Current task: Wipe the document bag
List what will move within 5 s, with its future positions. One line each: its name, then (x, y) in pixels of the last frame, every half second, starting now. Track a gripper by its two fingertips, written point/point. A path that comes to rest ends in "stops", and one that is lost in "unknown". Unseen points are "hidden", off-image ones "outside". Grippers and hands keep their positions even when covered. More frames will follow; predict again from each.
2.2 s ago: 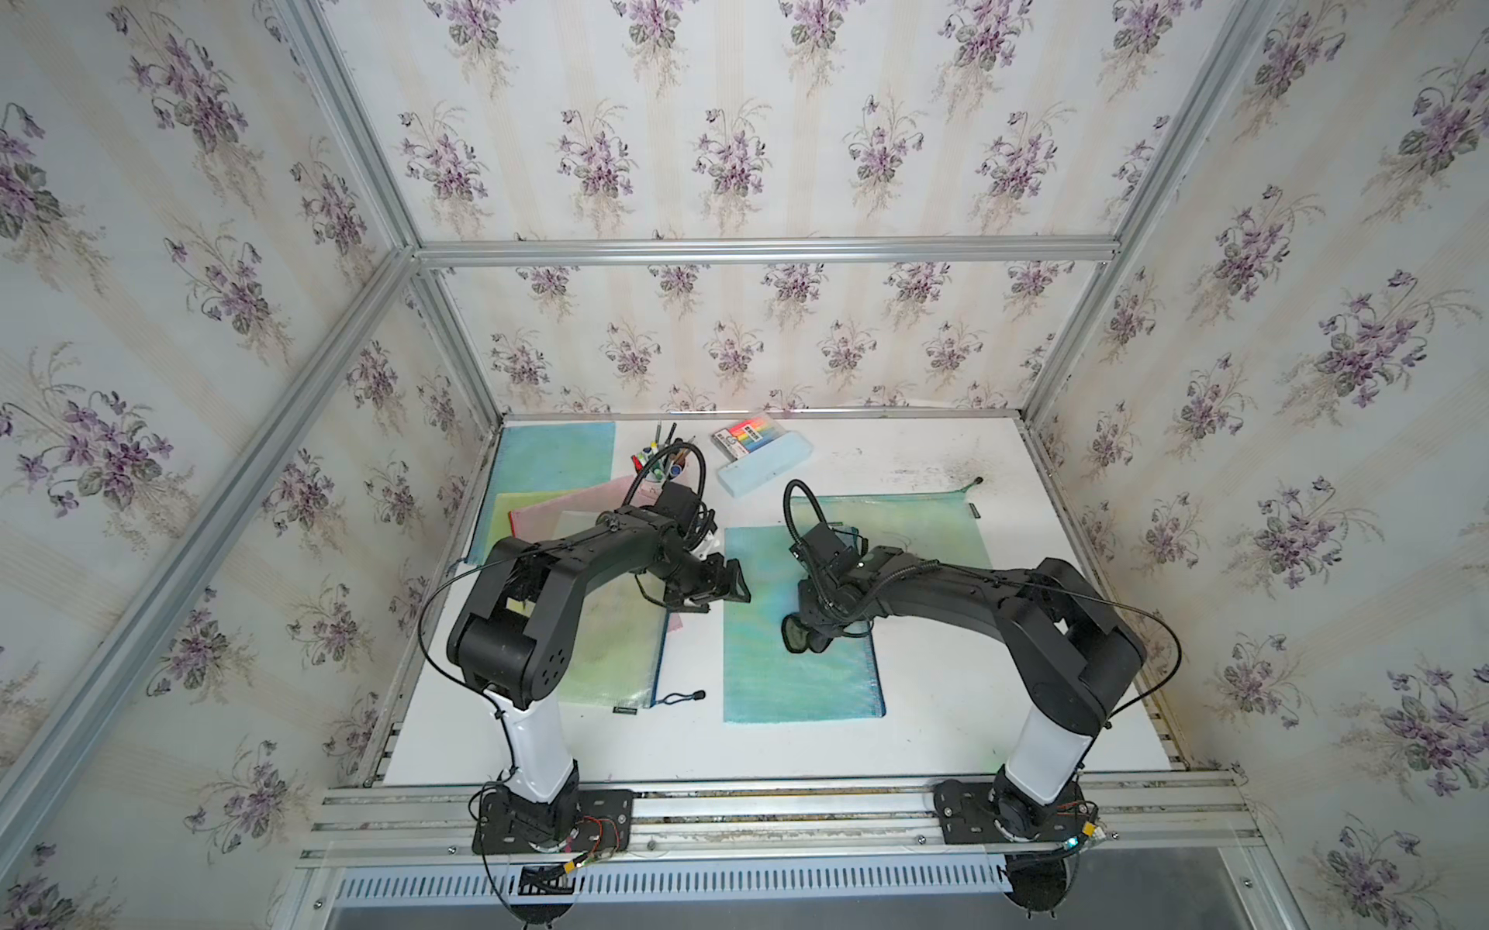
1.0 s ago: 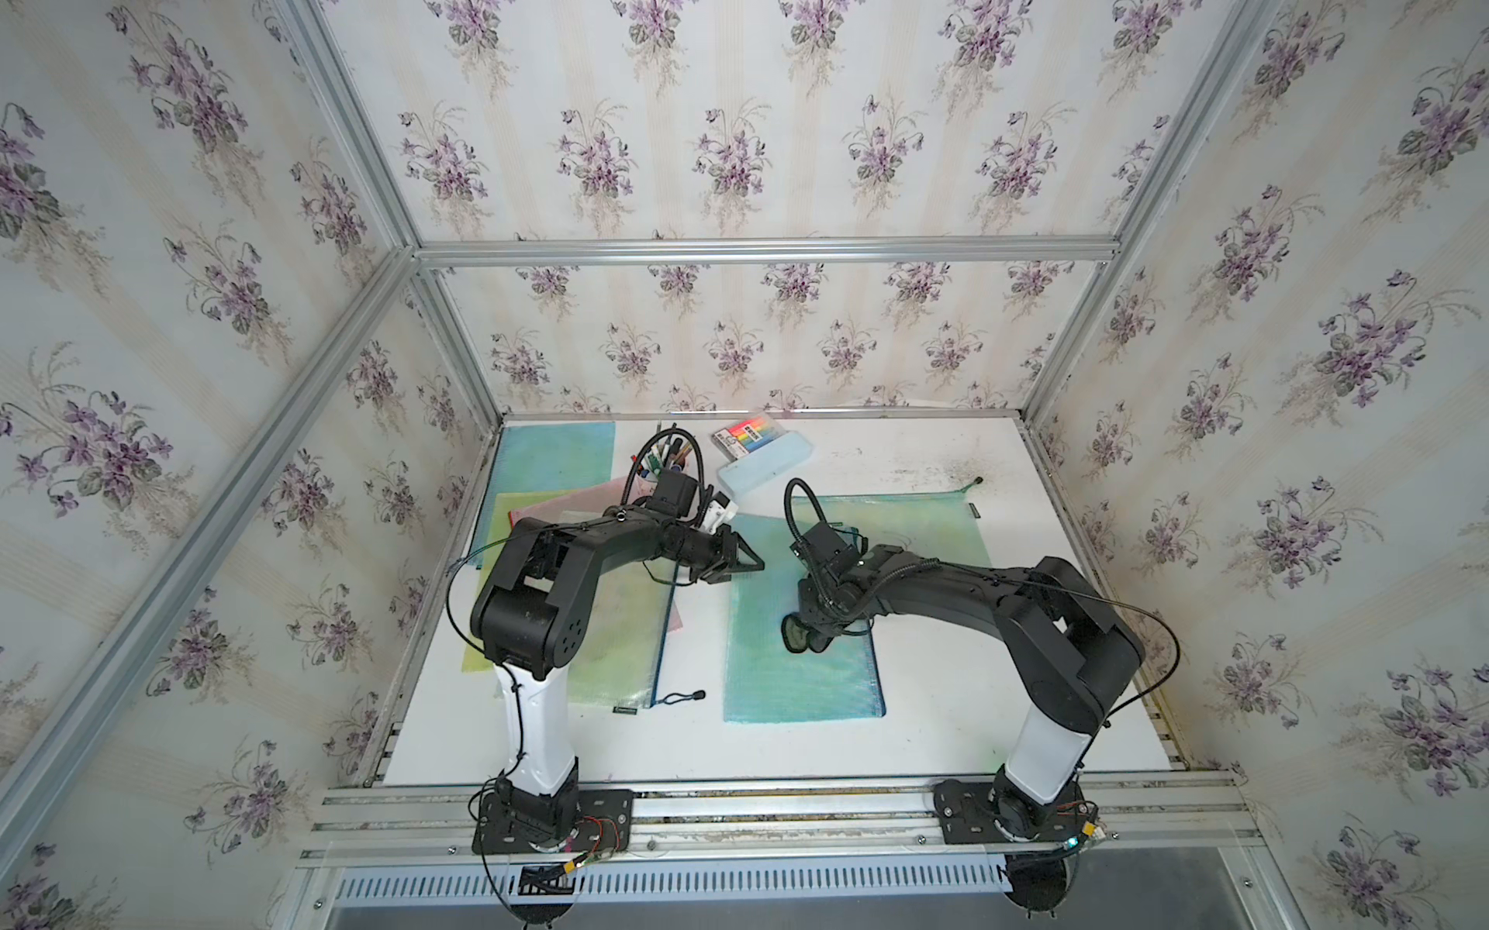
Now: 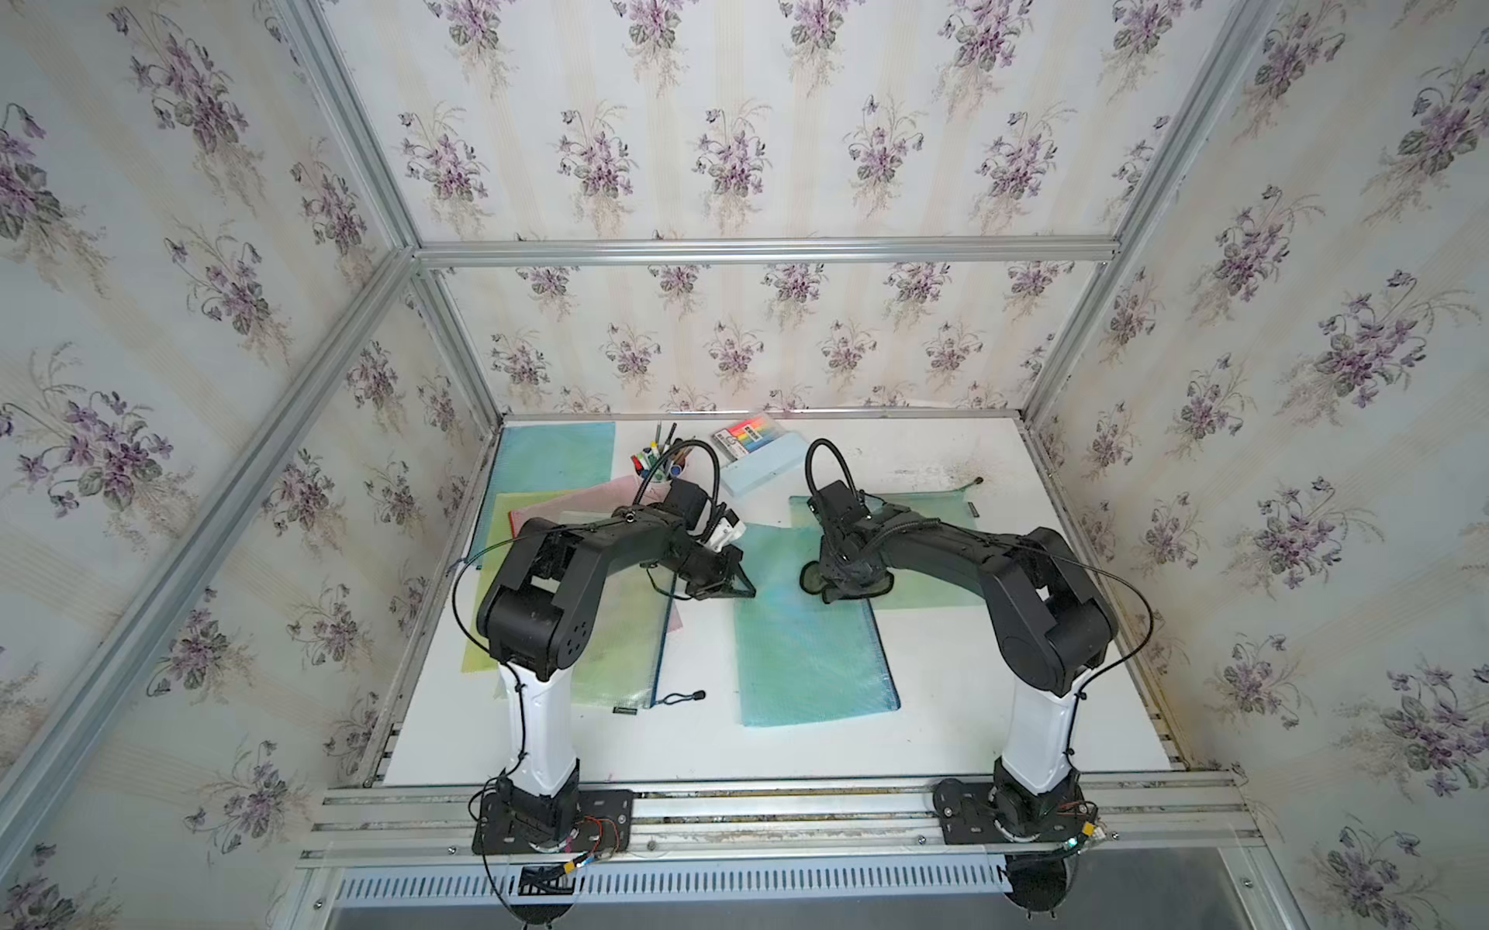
dark grey wiping cloth: (847, 579) (802, 584) (811, 605) (852, 602) (807, 572) (823, 574) (846, 577) (830, 588) (826, 600) (800, 646) (758, 704)
right gripper: (831, 586)/(842, 591) (788, 593)/(800, 598) (799, 615)/(811, 619) (838, 611)/(849, 615) (793, 579)/(805, 584) (809, 582)/(821, 586) (832, 586)/(844, 590) (818, 596)/(829, 600) (814, 609)/(826, 614) (789, 653)/(800, 658) (747, 704)/(756, 711)

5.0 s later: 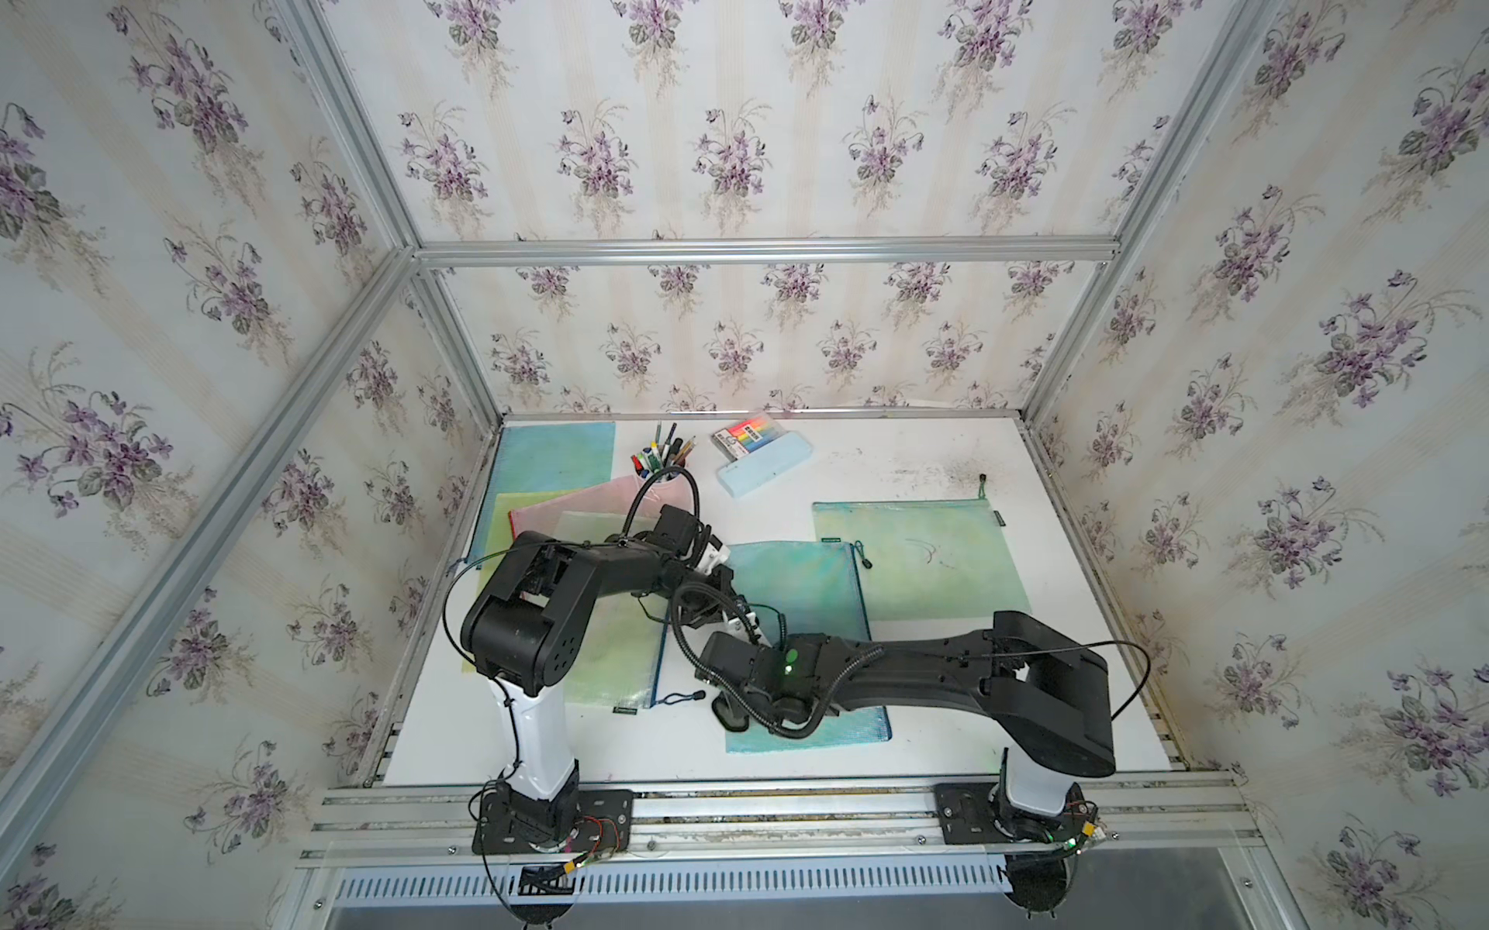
blue mesh document bag: (800, 639) (807, 634) (804, 641) (791, 635) (713, 618) (669, 618) (651, 618) stops
green mesh document bag: (914, 558) (914, 558) (914, 558) (914, 558) (914, 558) (914, 558) (904, 569) (885, 587) (887, 596) (893, 604) (861, 621)
dark grey wiping cloth: (758, 704) (855, 690) (808, 623) (849, 572) (881, 544) (928, 542) (917, 565) (868, 604) (891, 606) (931, 600) (909, 596)
left gripper: (749, 614)/(744, 618) (751, 610)/(746, 615) (750, 614)/(745, 619) (743, 603)/(737, 608) (669, 578)/(656, 580) (658, 550)/(618, 551) (708, 536)/(664, 533) (798, 531)/(766, 523) (828, 547)/(799, 540) (843, 568)/(815, 565) (807, 602)/(777, 601)
right gripper: (747, 704)/(756, 711) (843, 693)/(852, 700) (795, 625)/(806, 631) (835, 579)/(847, 584) (869, 551)/(881, 555) (916, 549)/(928, 554) (908, 569)/(920, 574) (863, 602)/(875, 607) (886, 607)/(898, 612) (926, 605)/(938, 610) (903, 602)/(915, 606)

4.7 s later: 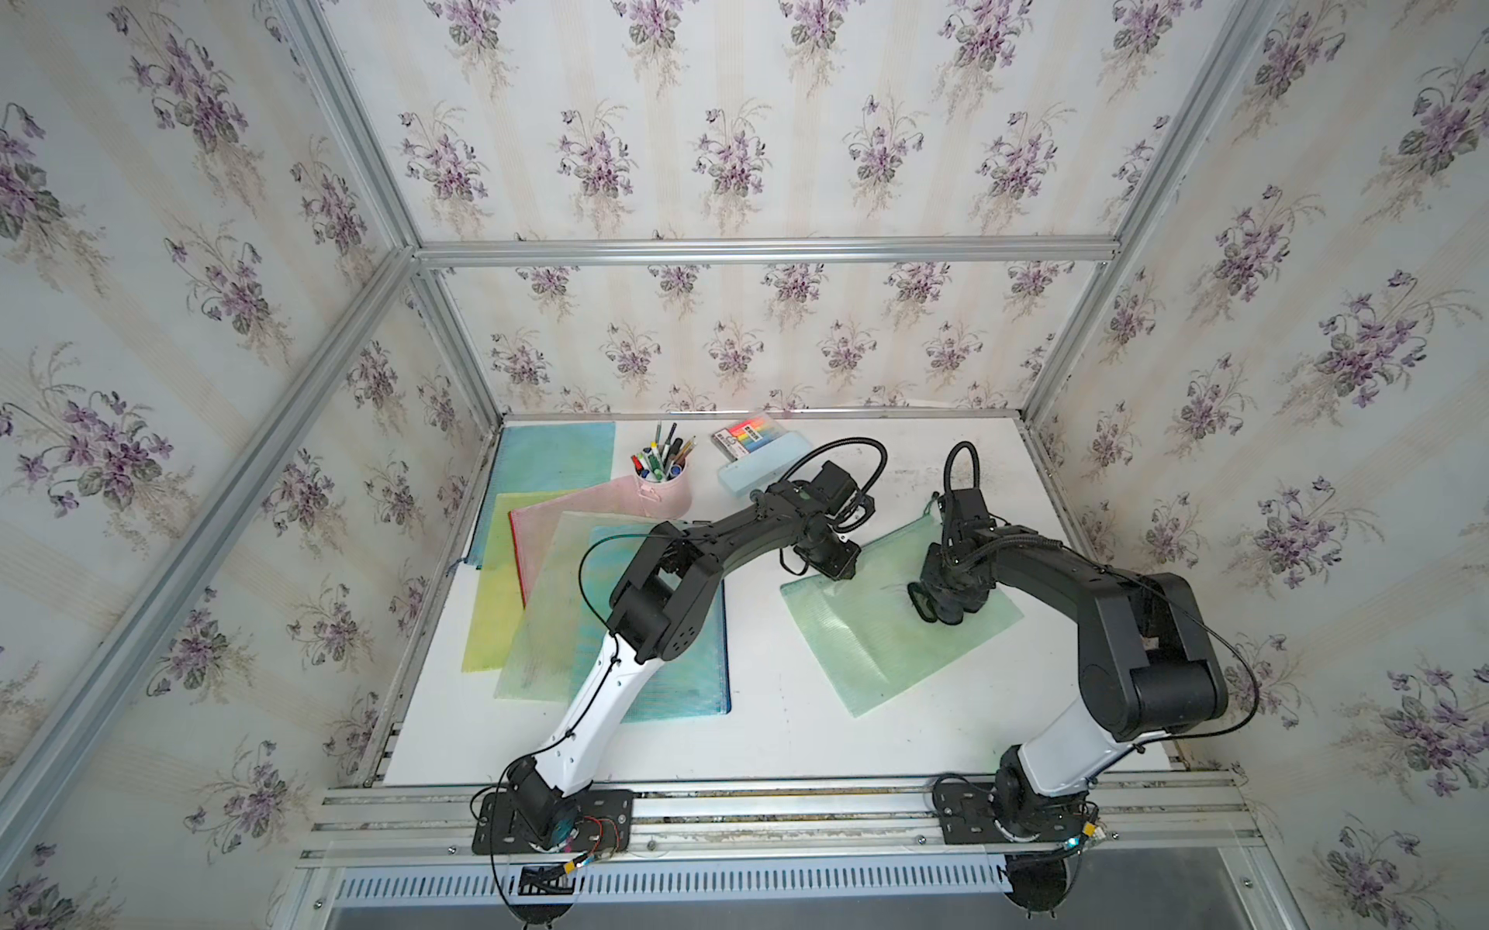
green mesh document bag: (896, 607) (838, 630) (832, 648) (835, 650) (838, 651) (839, 645) (839, 642) (838, 639) stops
dark grey wiping cloth: (947, 598) (884, 595) (879, 612) (879, 614) (879, 614) (861, 606) (847, 609) (835, 614) (859, 608) (838, 617) (832, 618)
left gripper: (849, 577)/(821, 574) (779, 618)/(747, 618) (805, 607)/(758, 606) (828, 593)/(775, 600) (819, 600)/(782, 605) (801, 611)/(790, 616) stops
right gripper: (942, 604)/(954, 609) (877, 600)/(889, 604) (875, 618)/(886, 623) (875, 621)/(886, 625) (875, 621)/(886, 625) (854, 613)/(866, 618) (840, 616)/(852, 620) (828, 621)/(840, 625) (853, 616)/(865, 620) (829, 624)/(841, 629) (822, 625)/(834, 630)

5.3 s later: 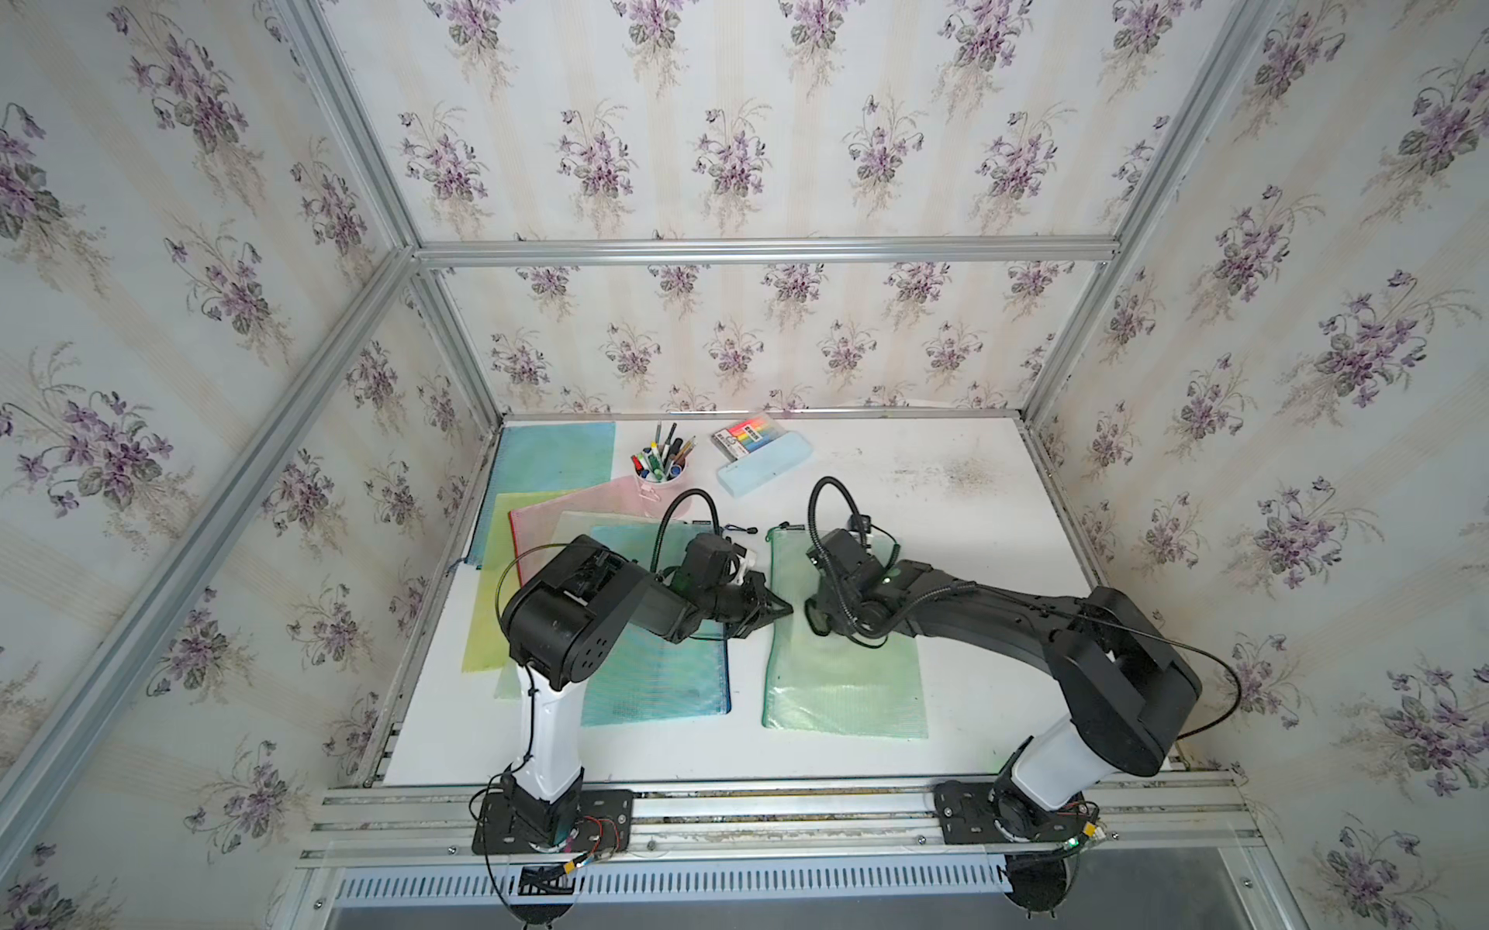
green mesh document bag: (842, 628) (845, 616) (843, 619) (842, 621) (842, 623) (839, 626) (835, 630) (785, 572) (741, 585) (719, 611) (777, 623)
dark grey wiping cloth: (847, 611) (852, 598) (850, 584) (852, 578) (877, 625) (871, 678) (821, 709) (891, 684) (921, 646) (941, 613) (958, 610)
left gripper: (793, 607)/(789, 614) (791, 600)/(786, 607) (792, 602)/(788, 608) (793, 604)/(789, 609) (793, 604)/(789, 611) (790, 607)/(786, 614) (786, 609)/(782, 614) (763, 547)/(757, 554) (755, 574)/(747, 577) (768, 609)/(753, 607) (853, 588)/(810, 586)
right gripper: (838, 618)/(849, 623) (842, 607)/(854, 611) (841, 591)/(853, 595) (843, 583)/(855, 588) (868, 632)/(879, 637) (861, 683)/(871, 690) (812, 714)/(821, 721) (882, 689)/(891, 696) (912, 652)/(921, 659) (932, 620)/(941, 627) (948, 617)/(958, 624)

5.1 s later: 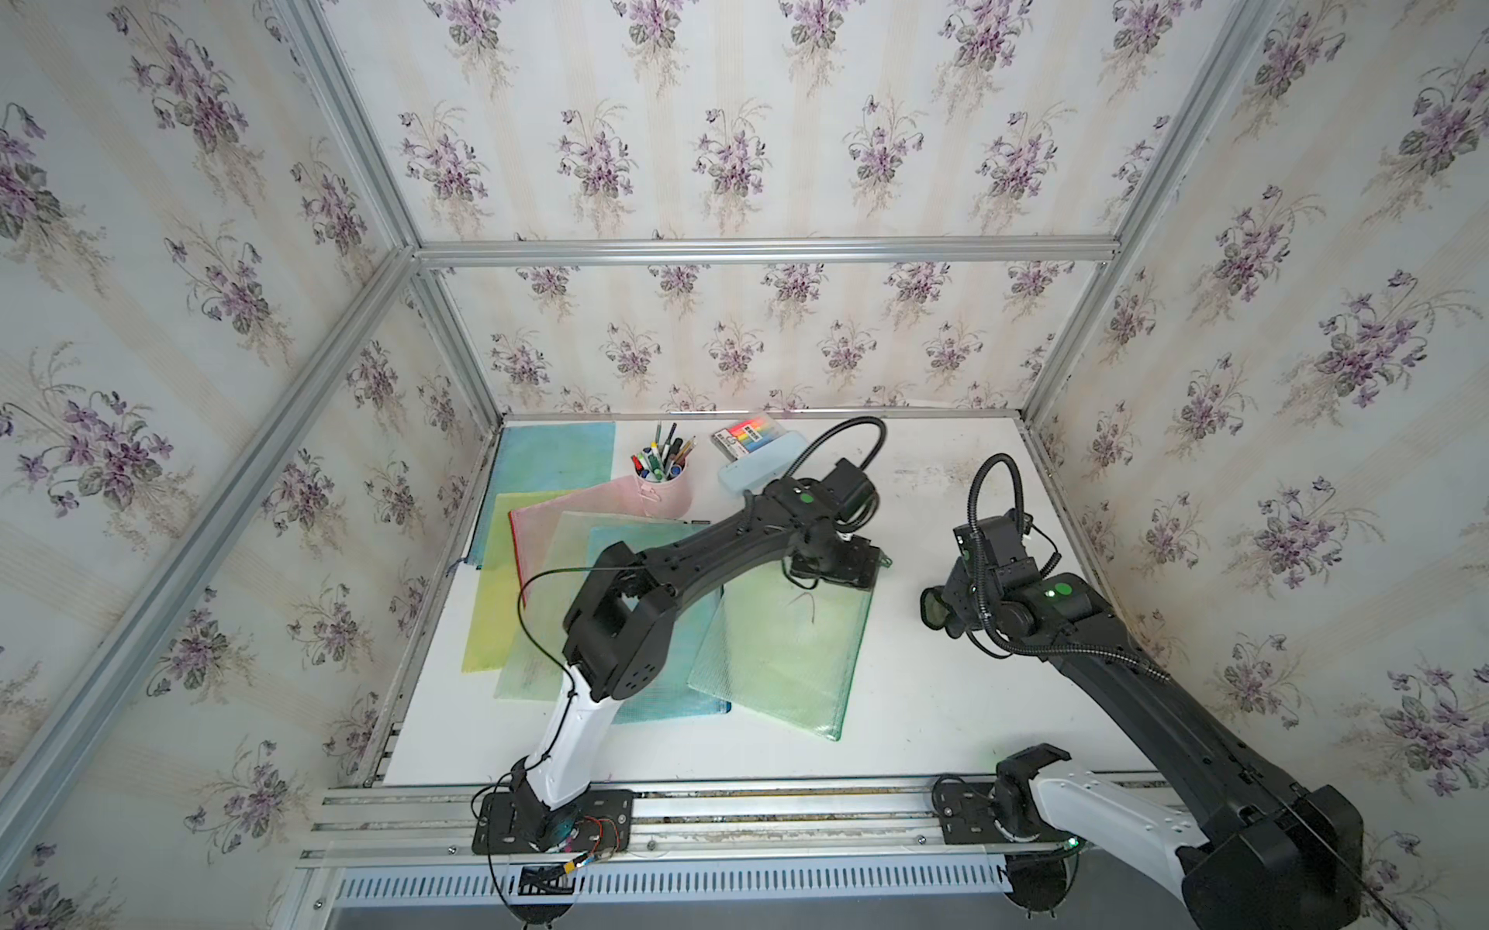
green mesh document bag: (789, 625) (788, 625) (786, 625) (787, 624) (792, 621) (808, 621) (834, 624) stops
dark grey wiping cloth: (961, 609) (914, 610) (868, 611) (868, 611) (872, 605) (860, 604) (835, 619) (854, 618) (857, 608) (837, 607) (848, 612)
left gripper: (870, 584)/(821, 581) (821, 581)/(772, 580) (772, 579)/(724, 579) (781, 567)/(724, 575) (789, 555)/(741, 571) (783, 577)/(760, 583) (786, 595)/(780, 600) stops
right gripper: (952, 616)/(961, 623) (900, 617)/(911, 623) (849, 618)/(861, 623) (849, 618)/(861, 623) (856, 609)/(867, 614) (848, 605)/(859, 610) (826, 624)/(838, 628) (844, 624)/(856, 629) (845, 615)/(857, 619) (826, 614)/(838, 618) (838, 618)/(850, 623)

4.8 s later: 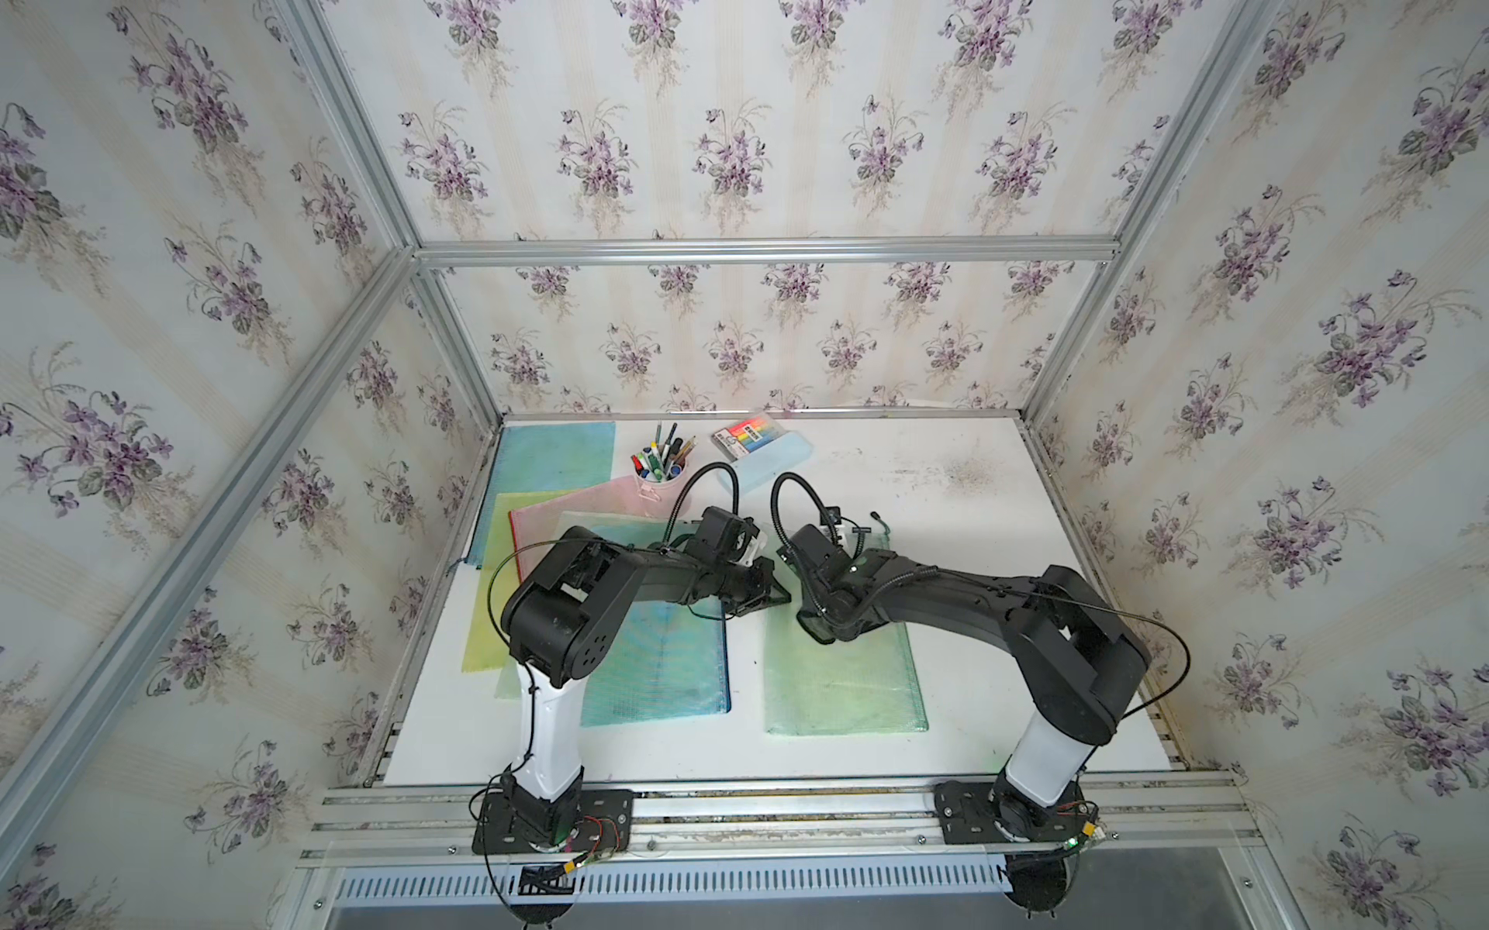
dark grey wiping cloth: (842, 614) (857, 609) (863, 608) (891, 614) (894, 615) (873, 612) (882, 613) (863, 607) (852, 617) (873, 630) (914, 639)
right gripper: (833, 621)/(845, 625) (846, 615)/(858, 620) (851, 615)/(863, 620) (876, 620)/(888, 624) (878, 620)/(889, 624) (858, 619)/(869, 624) (866, 620)/(878, 624) (849, 616)/(861, 621) (838, 626)/(849, 631) (855, 637)/(866, 642) (891, 642)/(903, 646)

